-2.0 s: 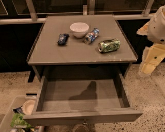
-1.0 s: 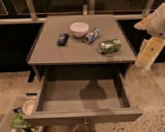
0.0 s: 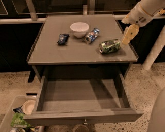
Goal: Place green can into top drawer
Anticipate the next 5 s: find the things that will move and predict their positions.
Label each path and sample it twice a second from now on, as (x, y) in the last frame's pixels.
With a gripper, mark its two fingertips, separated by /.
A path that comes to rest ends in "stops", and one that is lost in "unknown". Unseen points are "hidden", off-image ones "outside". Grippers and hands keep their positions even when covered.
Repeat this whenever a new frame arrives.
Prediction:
green can: (110, 46) (109, 46) (110, 46) (109, 46) (107, 47) stops
robot gripper with yellow fingers: (122, 46)/(122, 21) (119, 49)/(119, 27) (117, 55)/(116, 34) (116, 59)/(113, 39) (115, 61)/(112, 41) (114, 60)/(111, 39) (112, 58)/(109, 38) (108, 55)/(105, 33) (107, 56)/(104, 34) (104, 58)/(101, 37) (103, 57)/(101, 38)

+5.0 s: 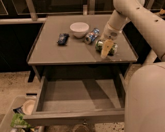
green can: (106, 47) (107, 47) (107, 47) (107, 47) (110, 47) (113, 49) (112, 56) (110, 84) (110, 97) (111, 101) (111, 101)
robot gripper with yellow fingers: (103, 57)/(101, 38) (103, 55)/(101, 39) (102, 54)/(101, 40) (102, 53)/(102, 41) (105, 53)/(104, 40) (107, 56)/(107, 41) (104, 64)/(106, 46) (102, 90)/(104, 74) (104, 103)/(105, 89) (104, 106)/(105, 93) (104, 106)/(105, 93)

